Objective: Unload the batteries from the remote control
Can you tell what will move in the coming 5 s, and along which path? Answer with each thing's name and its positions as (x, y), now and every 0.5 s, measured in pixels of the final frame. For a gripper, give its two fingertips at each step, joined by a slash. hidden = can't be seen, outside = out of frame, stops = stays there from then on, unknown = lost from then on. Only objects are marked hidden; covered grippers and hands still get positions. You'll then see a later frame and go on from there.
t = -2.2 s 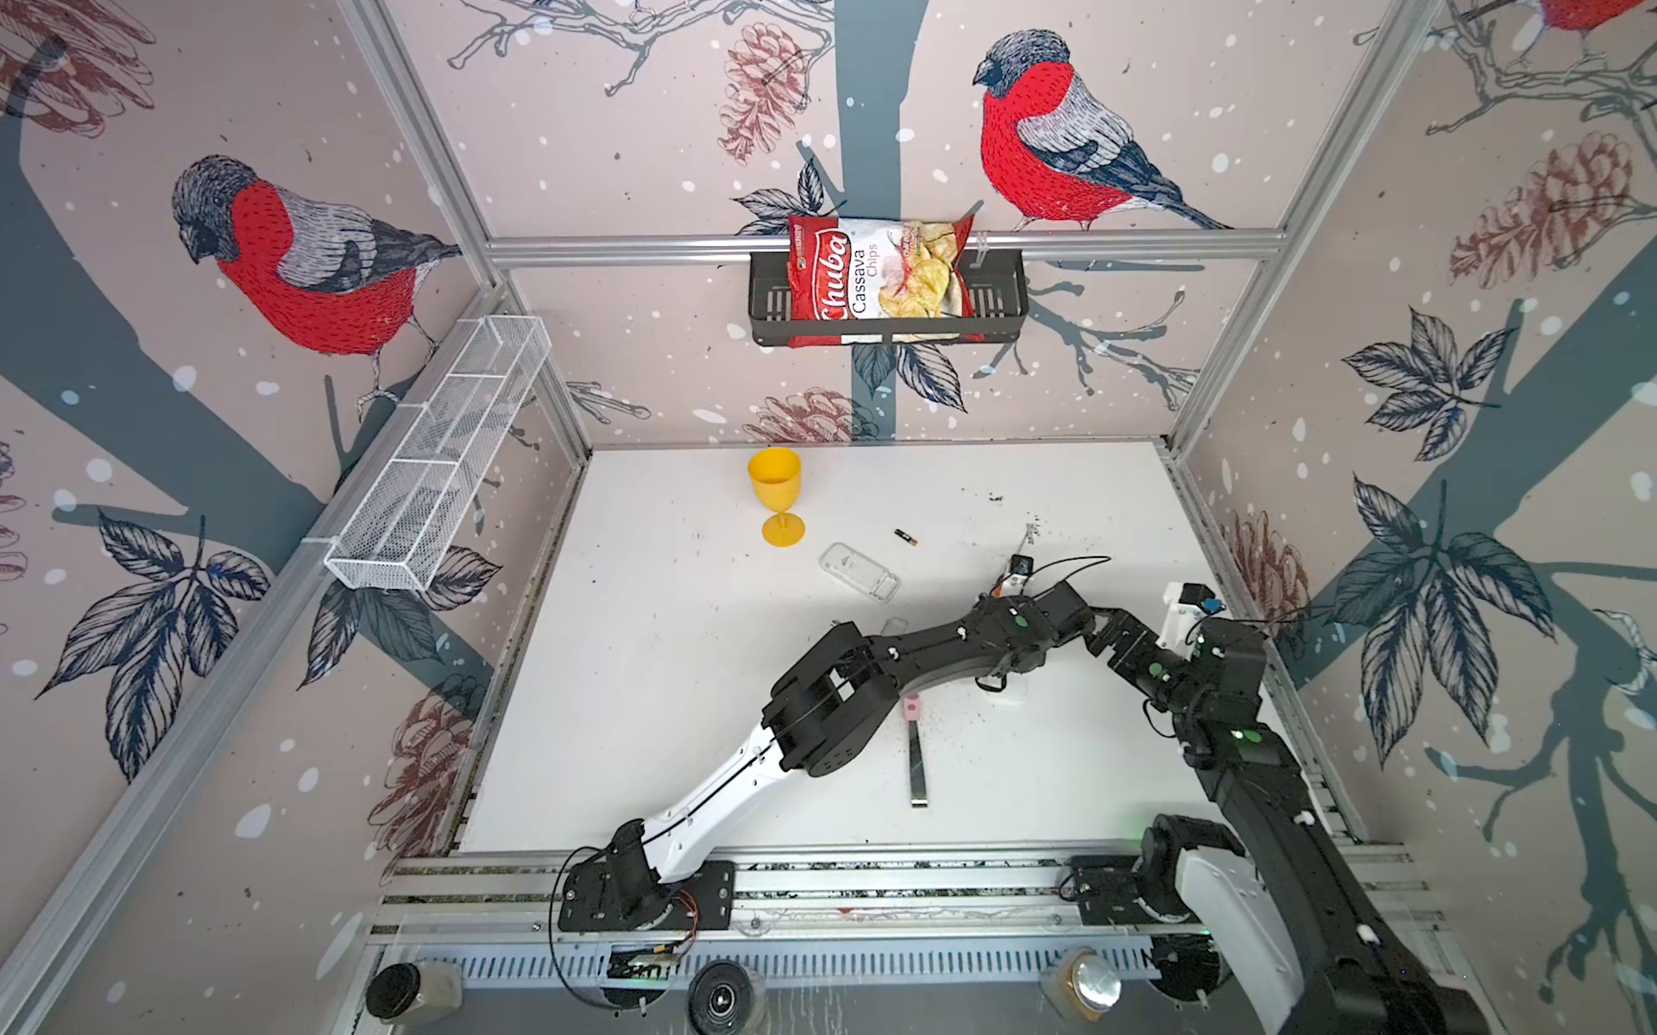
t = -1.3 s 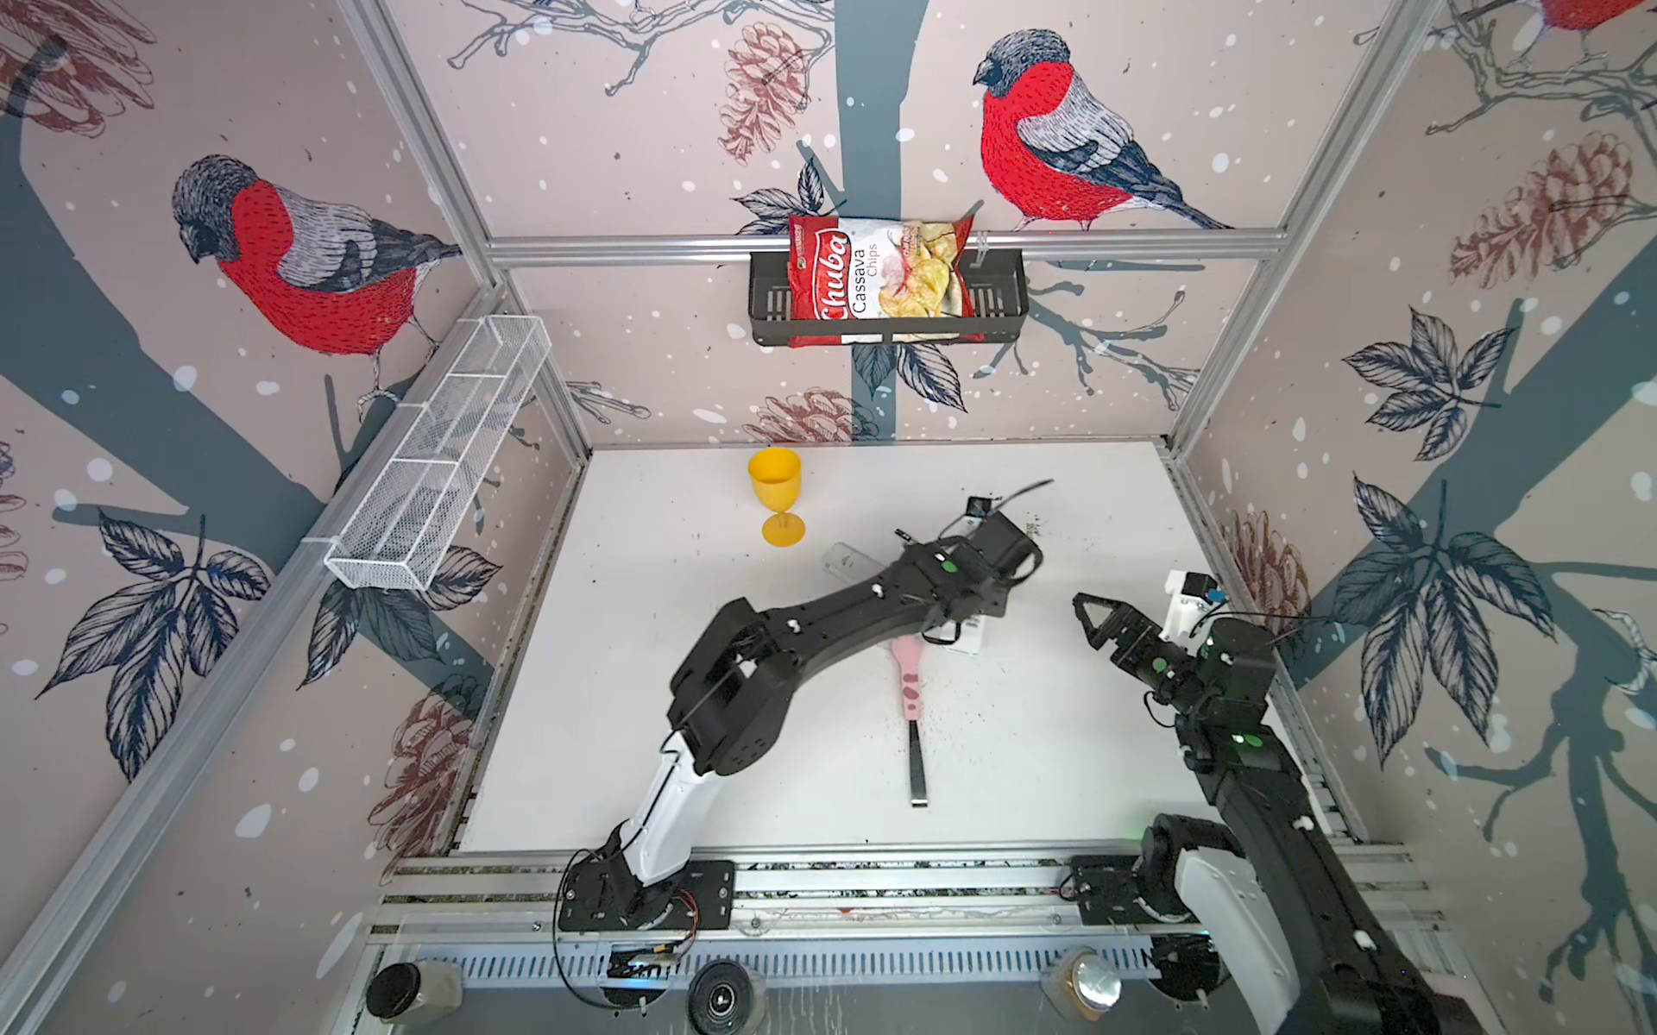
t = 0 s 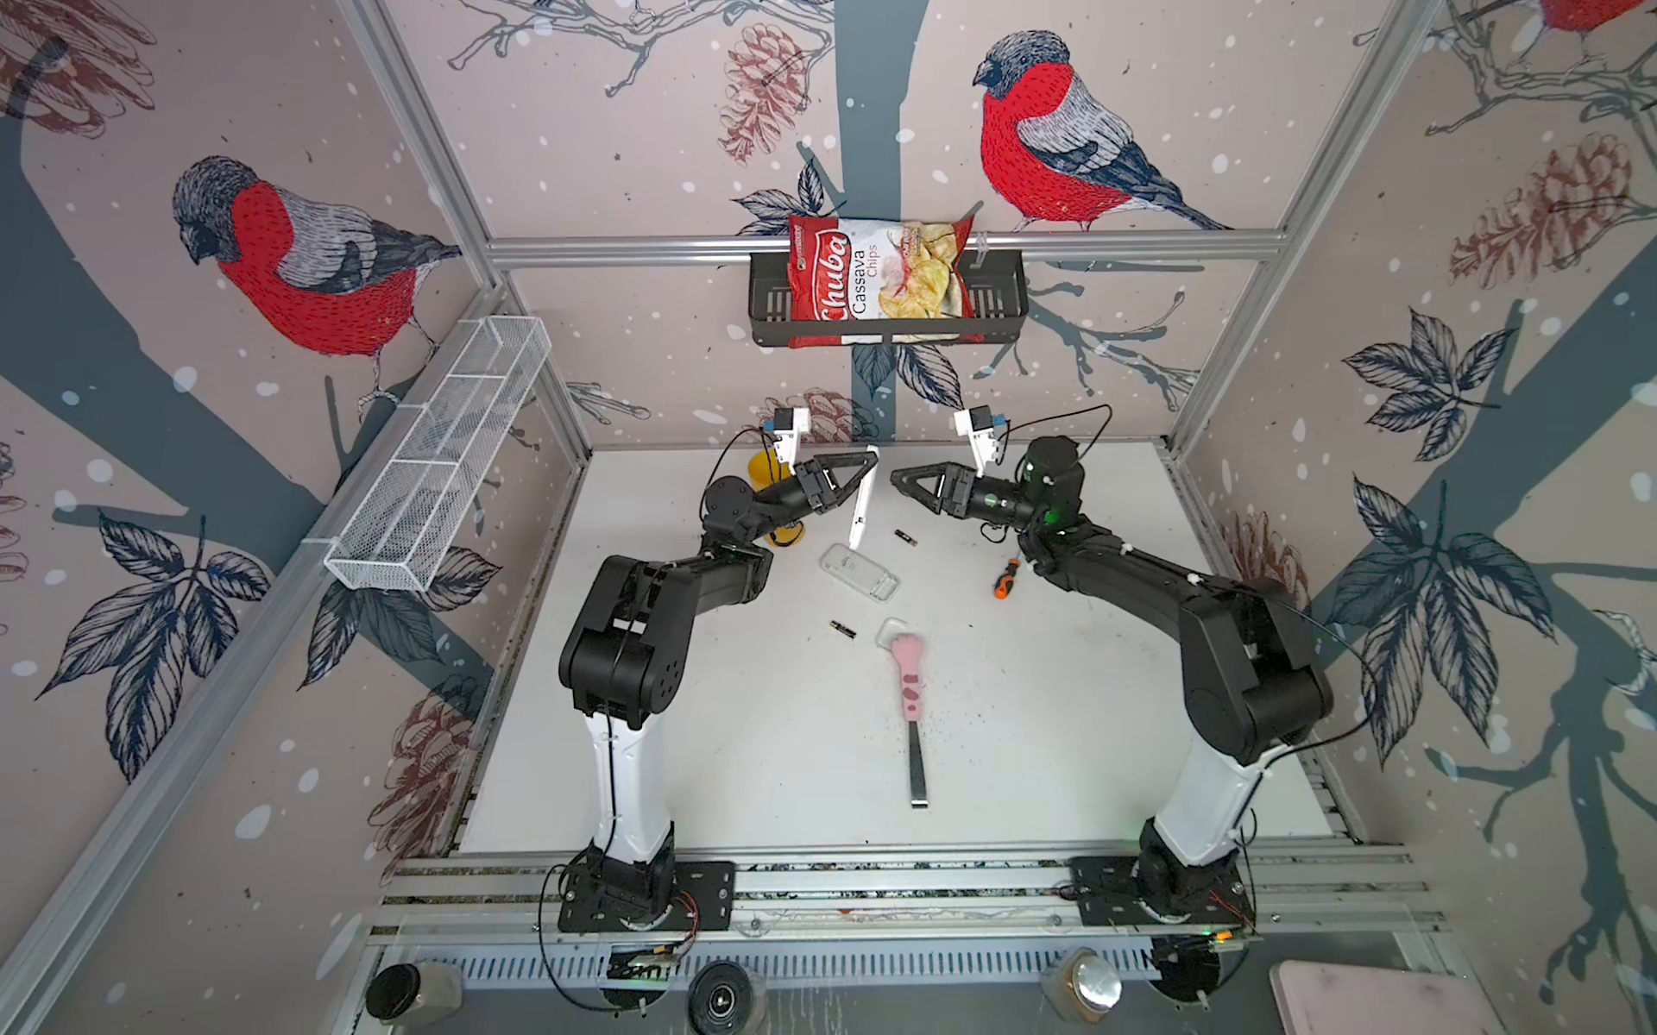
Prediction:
white remote control: (862, 502) (862, 497) (862, 497) (862, 497) (863, 497) (868, 500) (876, 506) (897, 544) (923, 578) (941, 594) (946, 599)
white battery cover: (857, 530) (860, 528) (860, 528) (860, 528) (861, 529) (867, 533) (877, 539) (903, 574) (934, 605) (955, 616) (962, 618)
robot's left gripper: (875, 461)/(875, 456) (874, 459)/(874, 453) (875, 460)/(873, 453) (875, 460)/(872, 453) (874, 461)/(872, 454) (872, 467)/(871, 453) (846, 472)/(854, 457) (816, 515)/(847, 506) (796, 560)/(839, 559) (793, 568)/(838, 563) (793, 573)/(838, 568)
robot's right gripper: (892, 476)/(906, 478) (869, 489)/(883, 490) (857, 494)/(869, 494) (853, 489)/(861, 490) (853, 489)/(859, 492) (859, 490)/(864, 493) (866, 502)/(876, 505) (877, 545)/(901, 541) (914, 585)/(940, 573) (918, 597)/(943, 580) (927, 605)/(950, 587)

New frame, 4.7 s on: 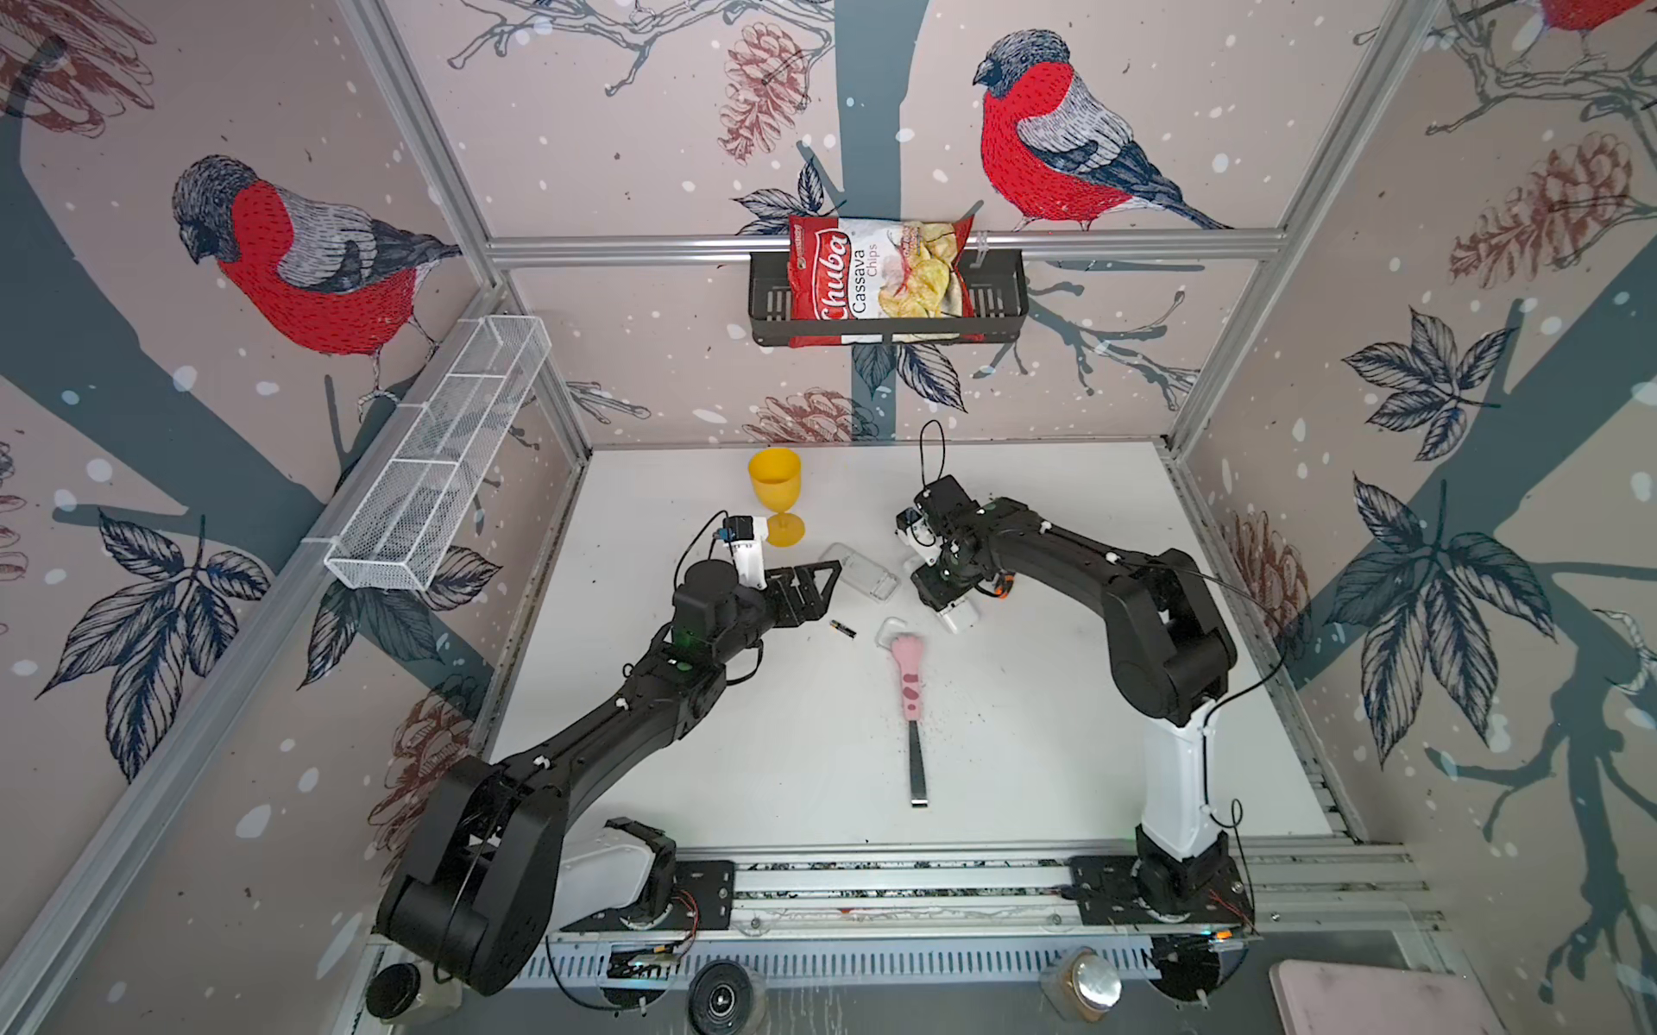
robot's left gripper: (794, 570)/(838, 565) (793, 573)/(838, 567) (795, 568)/(841, 563) (795, 567)/(843, 562) (818, 536)/(868, 540) (904, 497)/(942, 535) (951, 551)/(959, 607) (952, 558)/(953, 611) (951, 559)/(951, 610) (950, 571)/(952, 614) (940, 580)/(943, 622)
robot's right gripper: (924, 600)/(947, 582) (924, 607)/(953, 585) (928, 613)/(962, 587) (946, 602)/(982, 575) (954, 592)/(991, 566) (1022, 541)/(1071, 545) (1042, 534)/(1090, 546) stops

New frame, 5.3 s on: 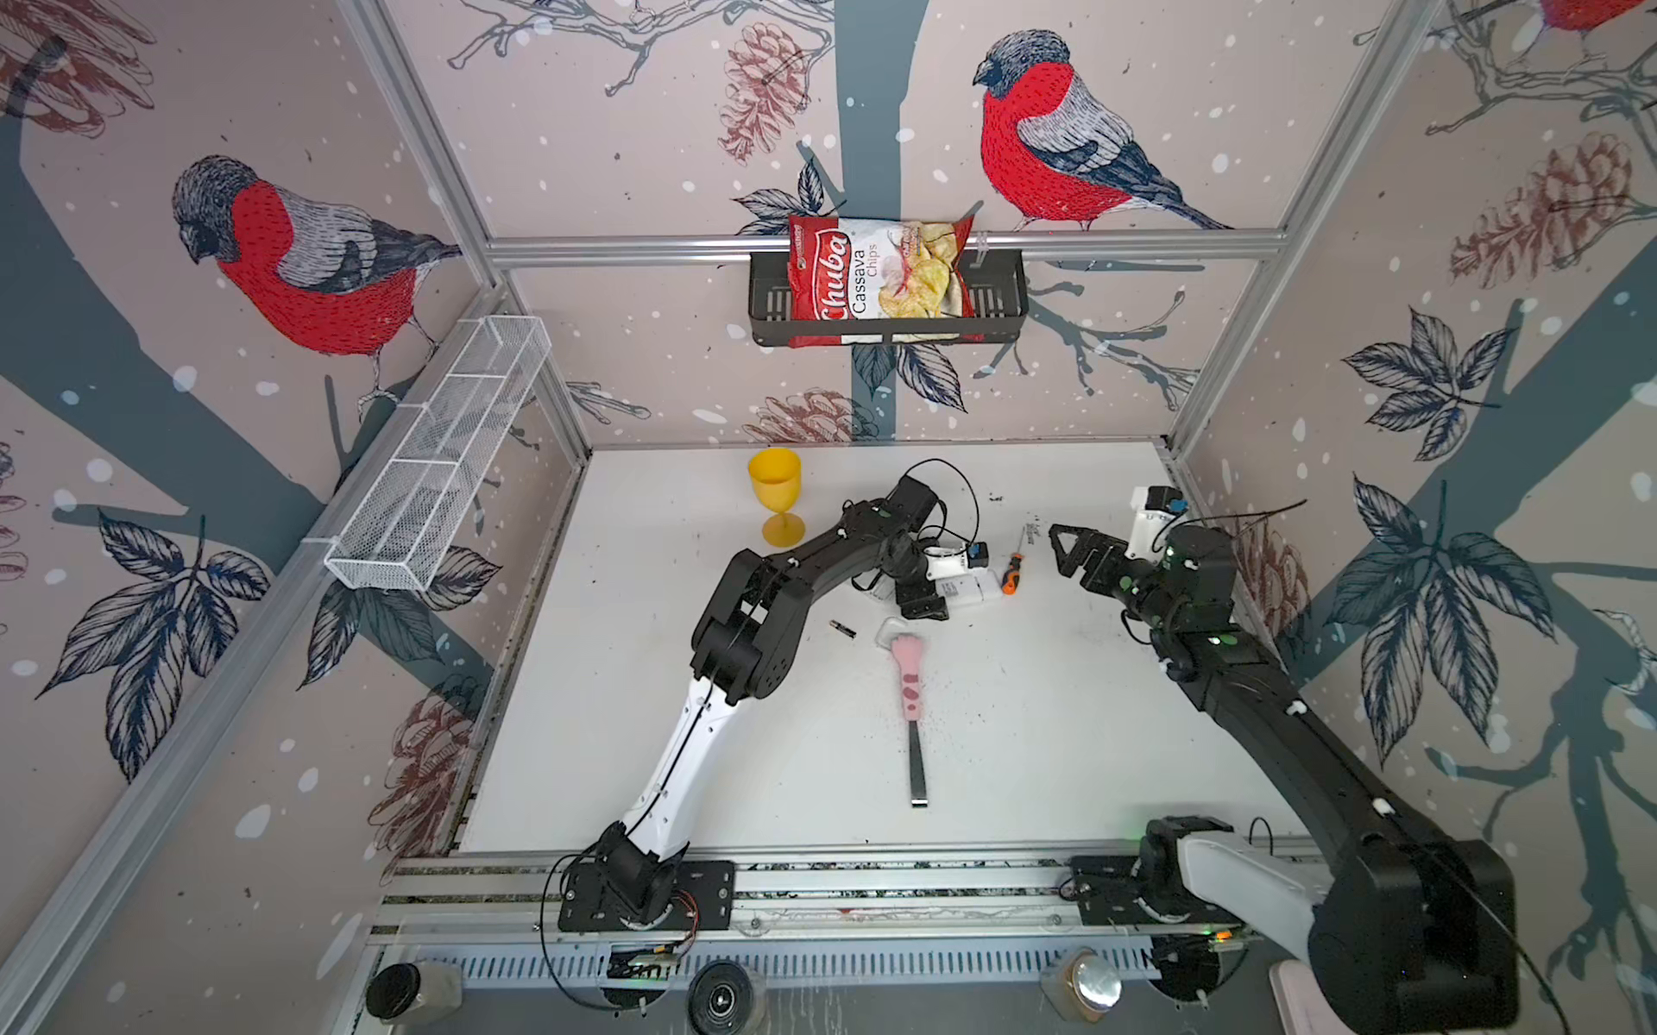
white remote control: (948, 590) (956, 594) (957, 597) (927, 595) (907, 596) stops
white battery cover: (971, 590) (981, 594) (983, 597) (953, 594) (933, 594) stops
robot's left gripper: (940, 580)/(944, 621) (952, 589)/(956, 619) (943, 590)/(947, 618) (912, 584)/(918, 615) (890, 589)/(898, 621) (892, 582)/(901, 615) stops
robot's right gripper: (1053, 529)/(1099, 544) (1056, 527)/(1101, 542) (1058, 528)/(1103, 542) (1017, 542)/(1057, 555) (951, 574)/(983, 579) (926, 585)/(953, 587) (925, 585)/(945, 586) (935, 579)/(946, 579) stops

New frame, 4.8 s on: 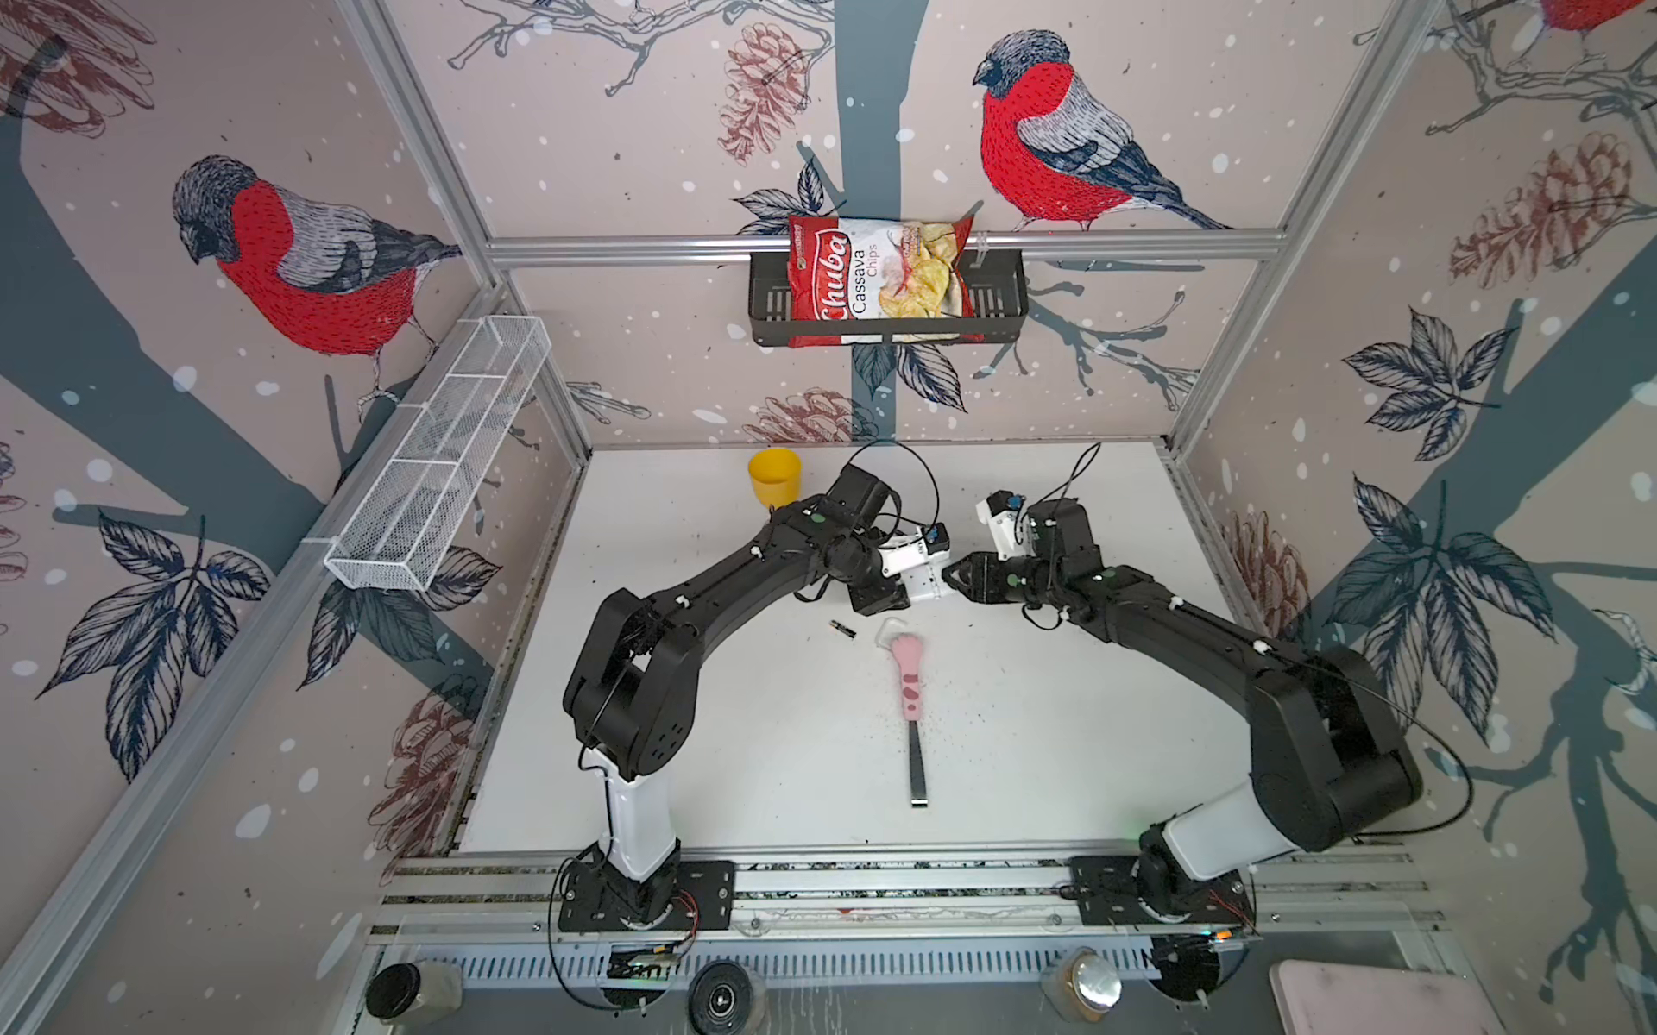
white remote control: (904, 587) (903, 587) (901, 587) (901, 587) (901, 587) (901, 587) (901, 587) (904, 587) (906, 598) (939, 613) (949, 633)
robot's left gripper: (898, 573)/(907, 604) (897, 573)/(906, 605) (896, 572)/(906, 604) (899, 570)/(908, 602) (896, 575)/(906, 607) (896, 574)/(906, 605) (896, 574)/(905, 605) (896, 573)/(906, 605) (894, 587)/(903, 618) (928, 597)/(935, 628) (945, 625)/(950, 656)
robot's right gripper: (943, 574)/(958, 574) (939, 572)/(967, 571) (930, 578)/(959, 576) (941, 572)/(960, 570) (949, 569)/(984, 567) (921, 580)/(960, 576) (934, 574)/(962, 570) (948, 570)/(975, 567) (977, 571)/(1003, 571) (996, 567)/(1021, 570) (1000, 565)/(1025, 568)

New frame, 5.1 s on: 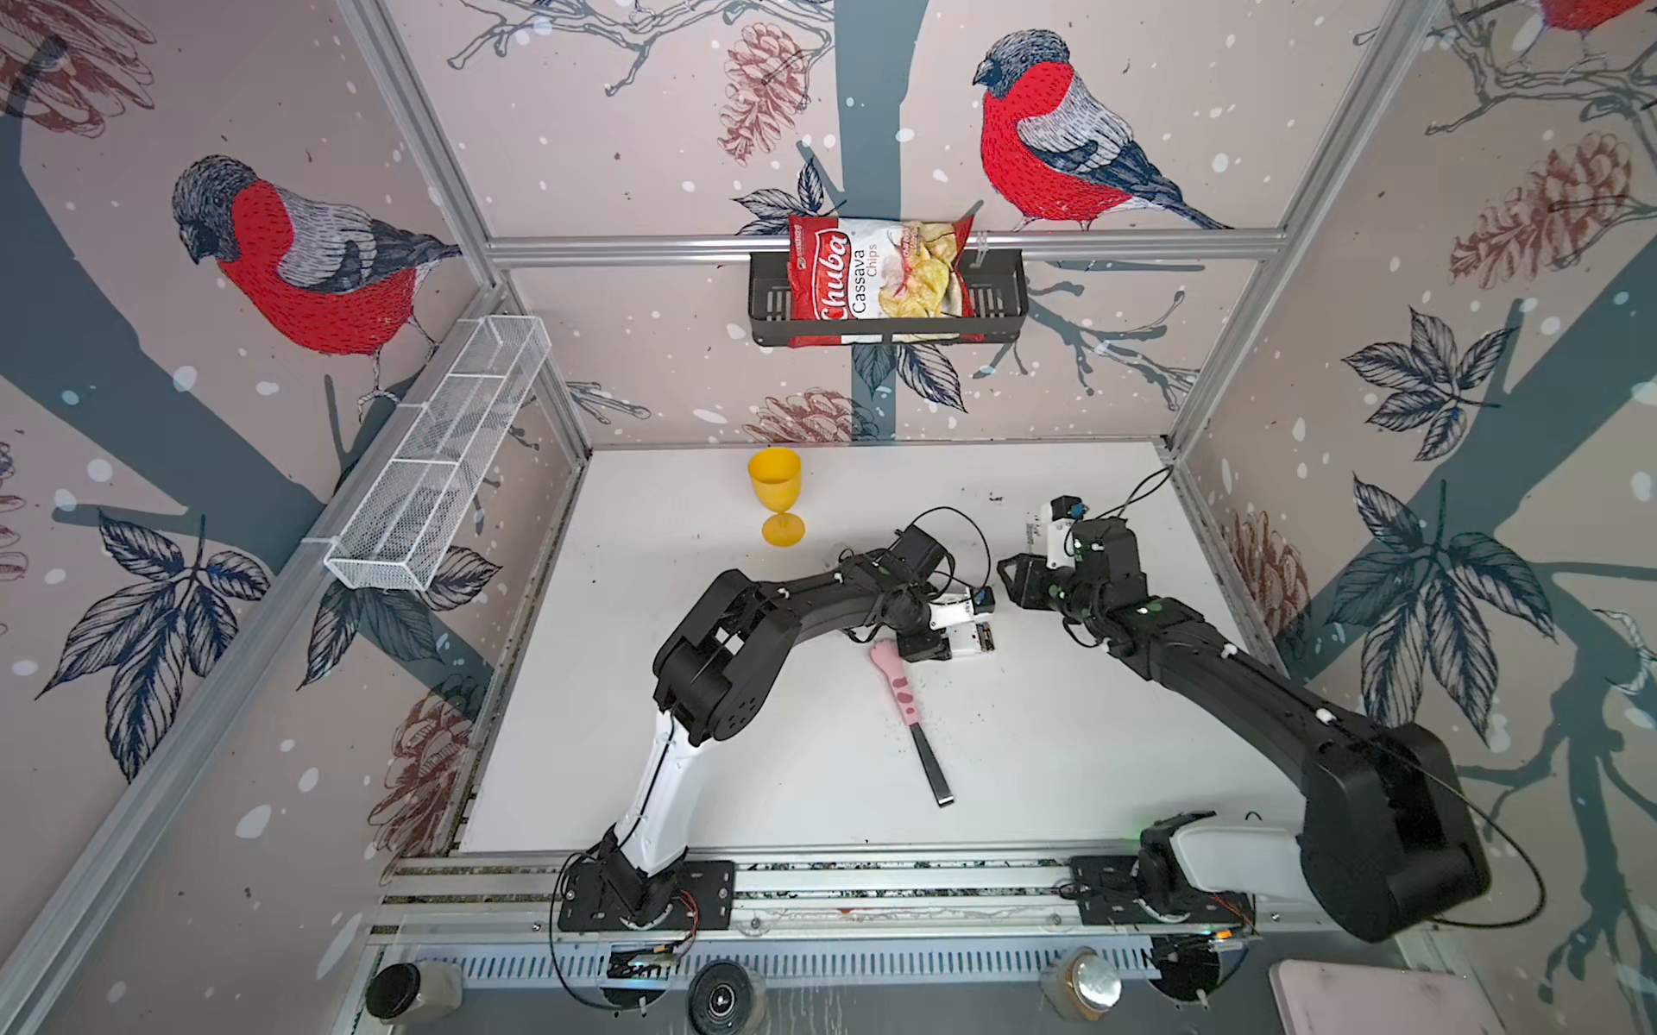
white remote control: (950, 639) (932, 650) (922, 654) (910, 631) (935, 631) stops
orange-handled screwdriver: hidden hidden hidden (1028, 569) (1028, 569) (1028, 569) (1026, 569) (1010, 571) (951, 574) (904, 590) (884, 597)
robot's left gripper: (944, 626)/(949, 658) (919, 642)/(925, 673) (912, 645)/(920, 677) (900, 619)/(909, 648) (926, 619)/(933, 650) (921, 627)/(928, 657) (918, 616)/(930, 669) (885, 571)/(916, 617) (871, 547)/(907, 564) (860, 572)/(884, 575) (869, 568)/(884, 567)
robot's right gripper: (1000, 566)/(1025, 568) (1000, 565)/(1024, 567) (999, 561)/(1030, 565) (1016, 559)/(1055, 569) (1020, 564)/(1062, 576) (1013, 569)/(1049, 579) (1012, 576)/(1034, 581) (1011, 583)/(1024, 586) (953, 595)/(966, 592) (903, 617)/(914, 610) (884, 623)/(894, 616)

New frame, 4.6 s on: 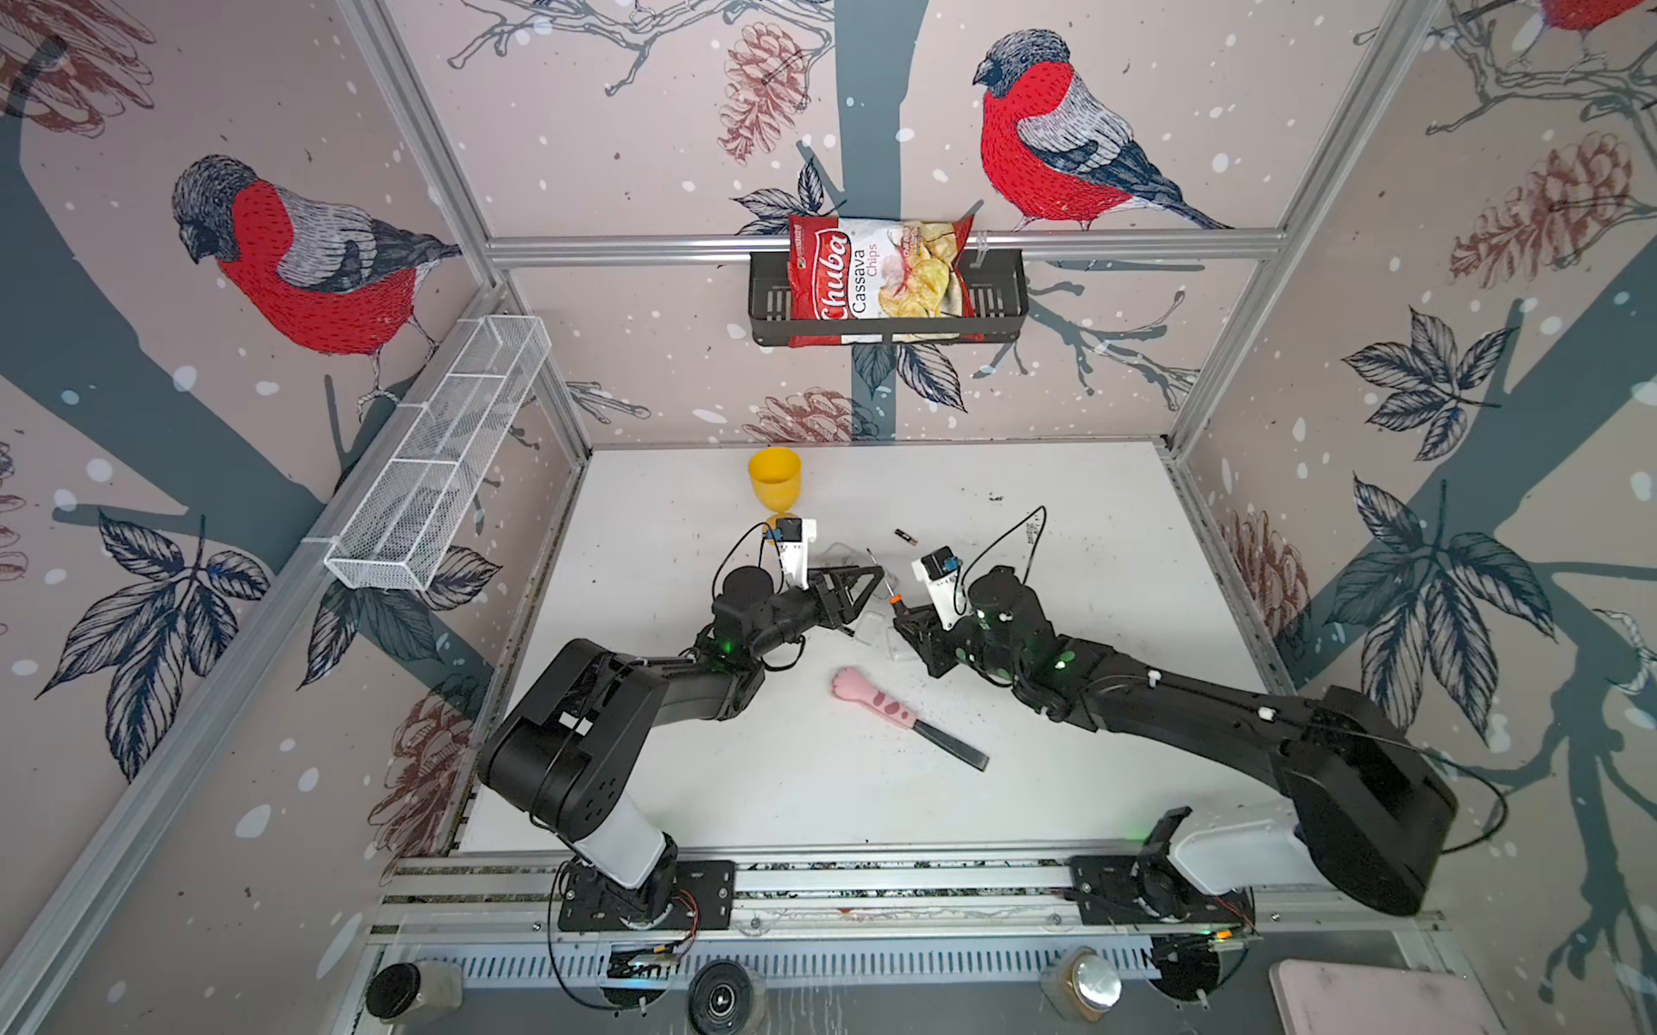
orange-handled screwdriver: (893, 595) (880, 598) (896, 593) (900, 588) (907, 580) (916, 564) stops
robot's left gripper: (860, 570)/(881, 571) (875, 568)/(886, 566) (892, 561)/(894, 560) (893, 555)/(894, 555) (891, 533)/(891, 533) (897, 519)/(898, 519) (905, 511)/(906, 510) (904, 524)/(905, 523) stops
robot's right gripper: (897, 622)/(908, 615) (883, 624)/(894, 616) (898, 615)/(909, 607) (899, 603)/(928, 587) (918, 587)/(941, 572) (906, 581)/(919, 566) (904, 586)/(921, 570) (913, 576)/(928, 564) stops

